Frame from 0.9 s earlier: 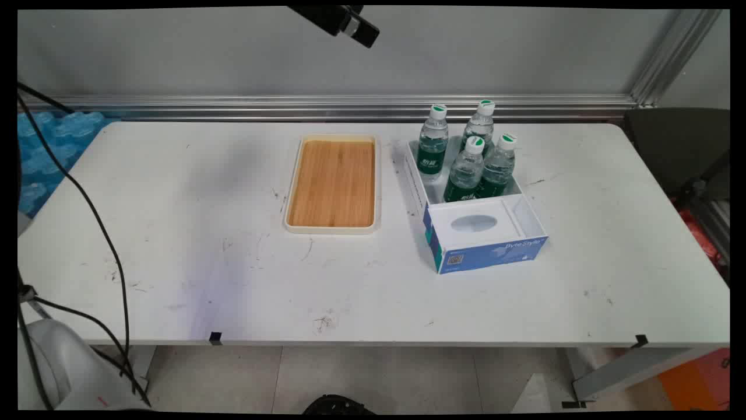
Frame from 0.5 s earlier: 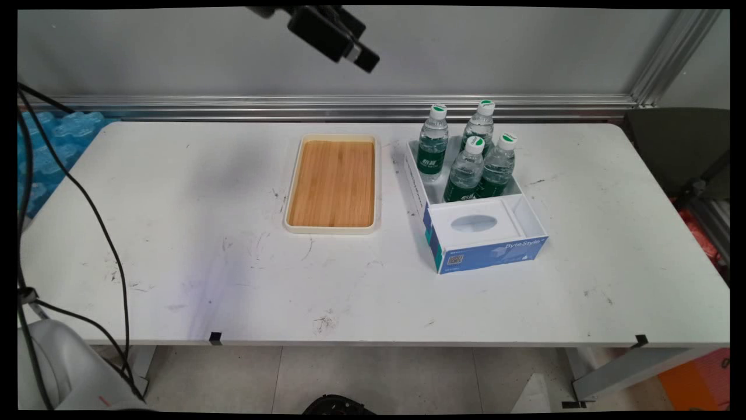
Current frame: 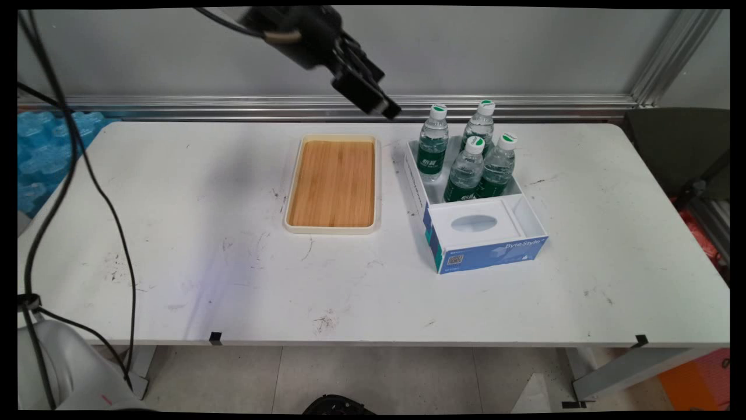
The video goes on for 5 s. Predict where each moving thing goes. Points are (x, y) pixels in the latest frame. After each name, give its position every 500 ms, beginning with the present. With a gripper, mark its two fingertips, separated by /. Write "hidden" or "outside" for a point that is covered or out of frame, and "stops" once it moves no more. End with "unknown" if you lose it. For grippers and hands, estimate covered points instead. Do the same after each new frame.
water bottle with green label: (464, 177) (464, 177) (464, 177) (464, 177) (464, 177) (465, 175) (462, 166) (453, 143) (436, 112) (409, 84) (388, 79)
black robot gripper: (395, 113)/(380, 77) (415, 147)/(401, 111) (441, 165)/(425, 127) (462, 176)/(449, 139) (479, 184)/(467, 148) (481, 182)/(473, 155) (478, 172)/(474, 150) (471, 148)/(467, 127) (459, 115)/(454, 95) (431, 87)/(428, 69) (407, 80)/(404, 63)

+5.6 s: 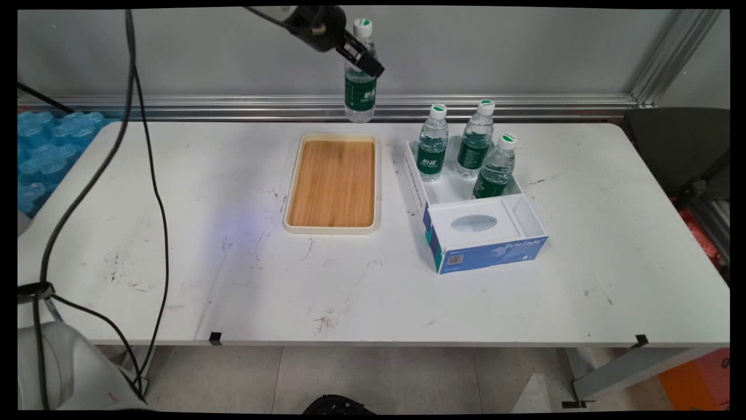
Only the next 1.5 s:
water bottle with green label: (361, 73) (361, 89) (361, 105) (360, 119)
black robot gripper: (379, 72)/(375, 56) (377, 88)/(374, 72) (376, 103)/(372, 88) (374, 118)/(371, 103)

